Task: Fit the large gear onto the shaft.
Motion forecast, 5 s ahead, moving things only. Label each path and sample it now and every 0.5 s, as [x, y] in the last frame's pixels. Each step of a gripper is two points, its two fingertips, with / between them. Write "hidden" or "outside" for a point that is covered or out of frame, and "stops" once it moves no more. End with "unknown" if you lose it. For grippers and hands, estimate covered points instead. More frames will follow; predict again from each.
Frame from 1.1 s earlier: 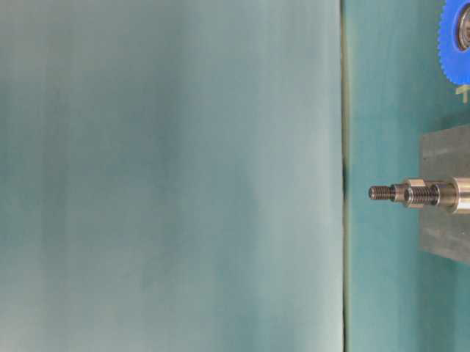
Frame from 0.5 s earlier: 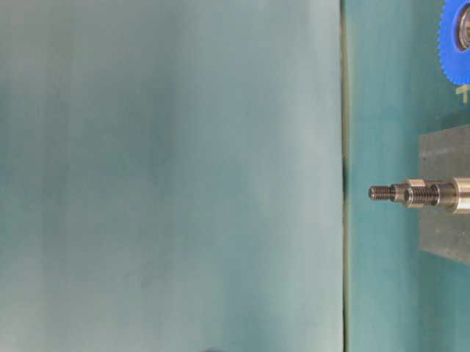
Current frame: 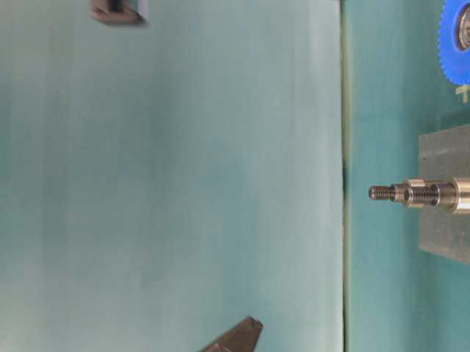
large blue gear: [469, 29] [469, 29] [469, 29] [469, 29] [468, 29] [468, 30] [456, 44] [387, 117] [350, 171] [368, 190] [373, 191]
right gripper: outside [412, 13]/[408, 8] [459, 26]/[453, 17] [469, 21]/[468, 14] [469, 25]/[469, 18] [469, 28]/[469, 19] [457, 43]/[456, 33] [383, 115]/[379, 110] [344, 168]/[337, 165] [362, 188]/[355, 184] [367, 189]/[359, 185]
left gripper: [250, 317]/[262, 325] [270, 313]/[282, 322] [282, 312]/[293, 322] [281, 313]/[293, 323] [281, 314]/[293, 323] [281, 309]/[293, 318] [283, 305]/[295, 315] [291, 312]/[303, 321] [293, 319]/[305, 328] [285, 325]/[297, 335] [282, 328]/[295, 337]

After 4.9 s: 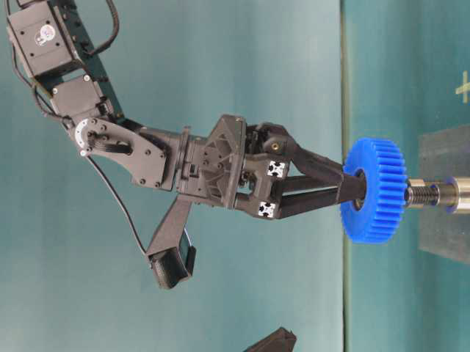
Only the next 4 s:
large blue gear: [373, 191] [371, 194] [392, 194] stops
right gripper: [367, 188]/[360, 184] [365, 191]/[358, 187] [372, 181]/[355, 165] [377, 174]/[363, 159] [380, 179]/[368, 163] [391, 197]/[378, 182] [382, 211]/[369, 197] [378, 213]/[365, 201] [383, 210]/[371, 201]
left gripper: [283, 328]/[295, 337] [281, 327]/[294, 337] [279, 326]/[292, 335] [279, 326]/[292, 335] [278, 327]/[290, 335] [275, 327]/[287, 336] [270, 327]/[283, 336] stops

